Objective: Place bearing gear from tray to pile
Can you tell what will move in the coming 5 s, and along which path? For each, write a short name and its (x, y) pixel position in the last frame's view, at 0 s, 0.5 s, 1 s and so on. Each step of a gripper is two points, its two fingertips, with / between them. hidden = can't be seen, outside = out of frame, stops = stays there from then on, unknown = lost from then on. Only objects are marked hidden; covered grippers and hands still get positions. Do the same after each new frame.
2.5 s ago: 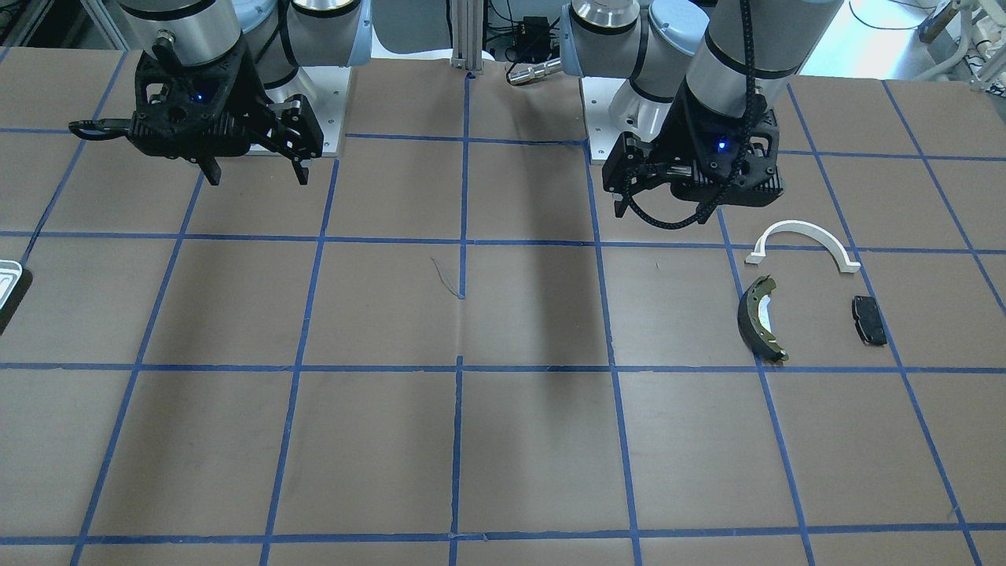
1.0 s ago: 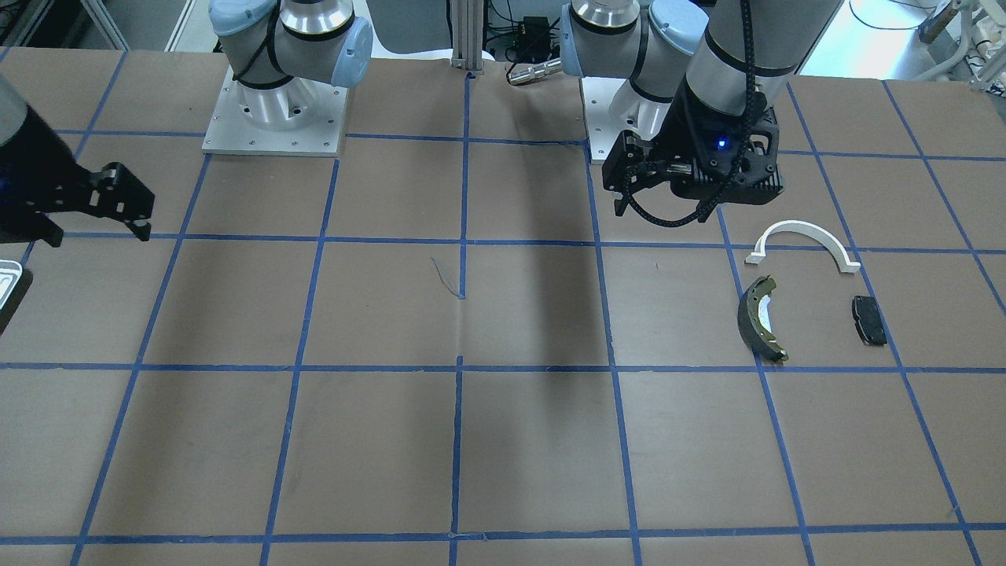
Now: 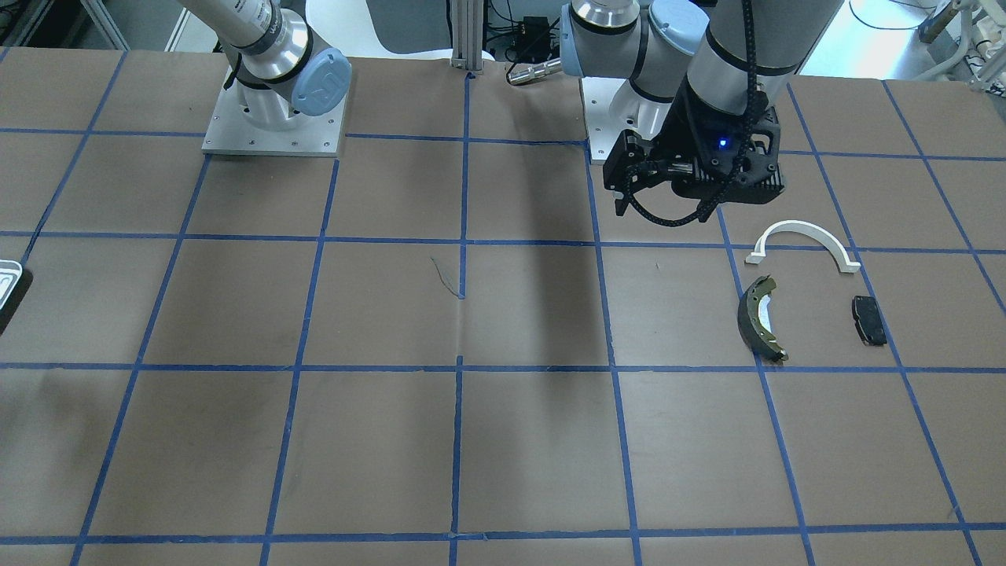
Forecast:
robot's right gripper: outside outside outside outside outside outside (103, 324)/(93, 327) (308, 295)/(299, 296) (453, 281)/(444, 281) (489, 282)/(481, 282) (494, 295)/(452, 296)

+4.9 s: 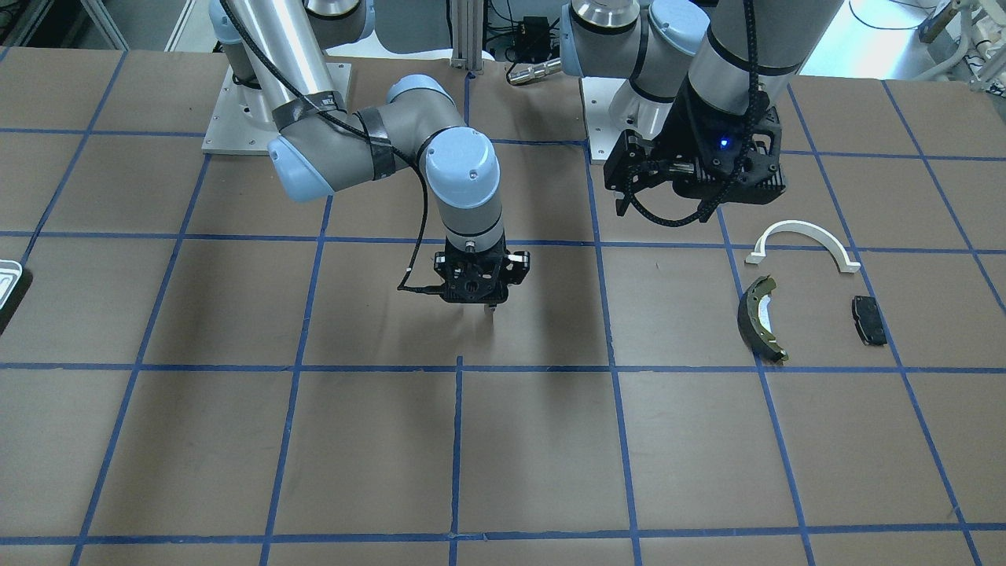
robot's left gripper: (694, 221)/(620, 215) (669, 229)/(599, 225) (574, 261)/(512, 259) (530, 296)/(476, 295) (525, 304)/(473, 304) (522, 305)/(472, 306) (514, 306)/(479, 307) (500, 308)/(493, 308) (517, 315)/(509, 315) (619, 339)/(611, 339) (726, 335)/(718, 335)
robot's right gripper: (496, 294)/(457, 294) (398, 301)/(338, 313) (224, 296)/(160, 326) (82, 278)/(20, 317) outside outside outside outside outside (32, 326)/(23, 333) (198, 329)/(189, 335)

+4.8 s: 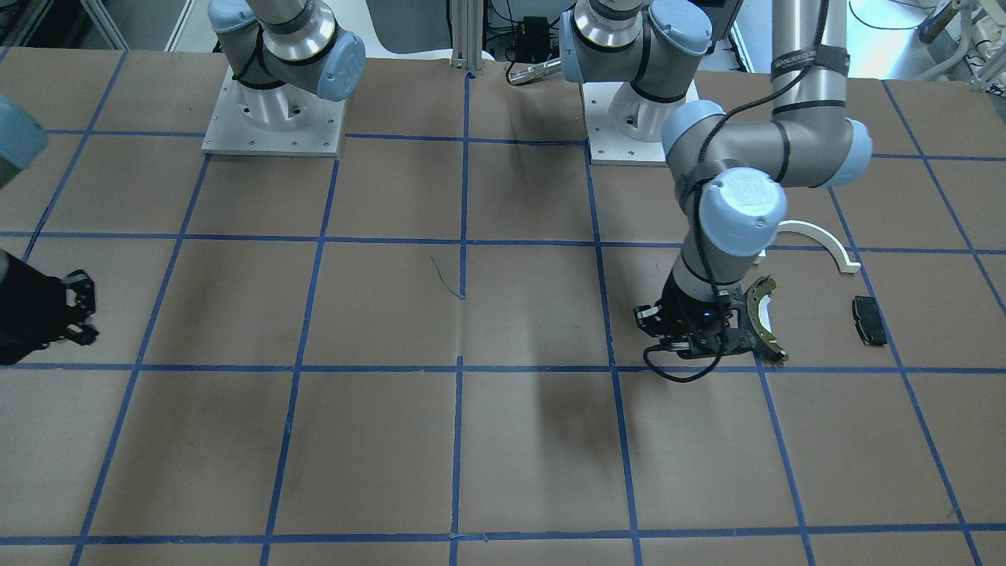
small black bearing gear: hidden hidden hidden (798, 334) (796, 348) stops
robot's left gripper: (689, 339)/(680, 340) (793, 322)/(785, 323) (834, 315)/(826, 314) (838, 311)/(810, 310) (850, 310)/(798, 308) (773, 319)/(718, 320) (624, 312)/(570, 320) (541, 292)/(489, 300) (531, 298)/(484, 304) (524, 299)/(493, 303) (515, 305)/(508, 306)
robot's right gripper: (128, 333)/(118, 340) (327, 308)/(318, 311) (466, 288)/(458, 289) (510, 291)/(499, 292) (500, 295)/(449, 295) (401, 261)/(335, 262) (330, 217)/(253, 222) (300, 209)/(224, 214) (289, 206)/(211, 212) (290, 205)/(211, 212) (292, 216)/(213, 220)

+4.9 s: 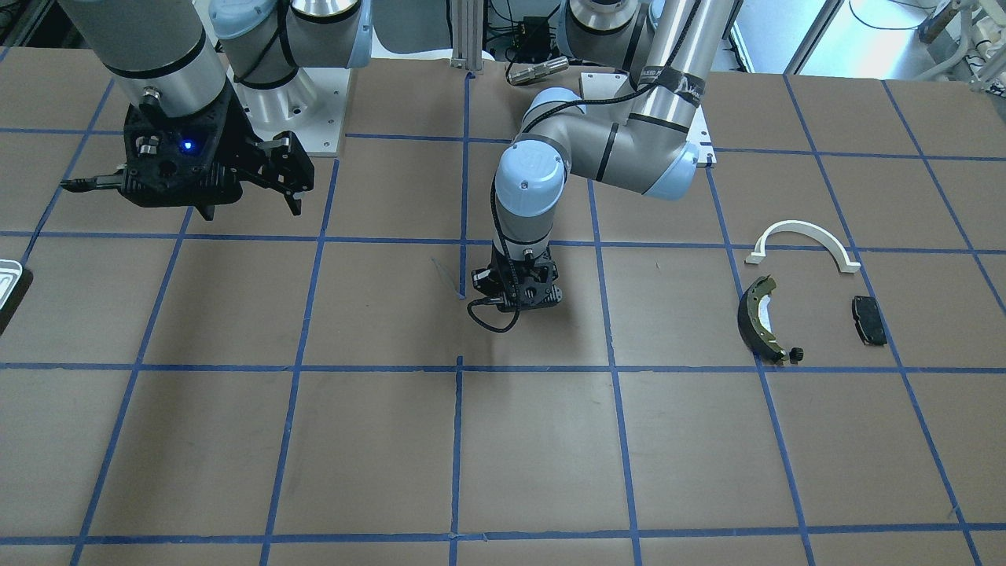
robot's left gripper: (514, 303)/(507, 304) (571, 324)/(563, 325) (710, 340)/(702, 341) (820, 331)/(812, 331) (831, 326)/(822, 326) (854, 322)/(806, 322) (860, 302)/(800, 299) (798, 237)/(727, 242) (711, 204)/(637, 207) (702, 212)/(629, 211) (700, 208)/(626, 207)

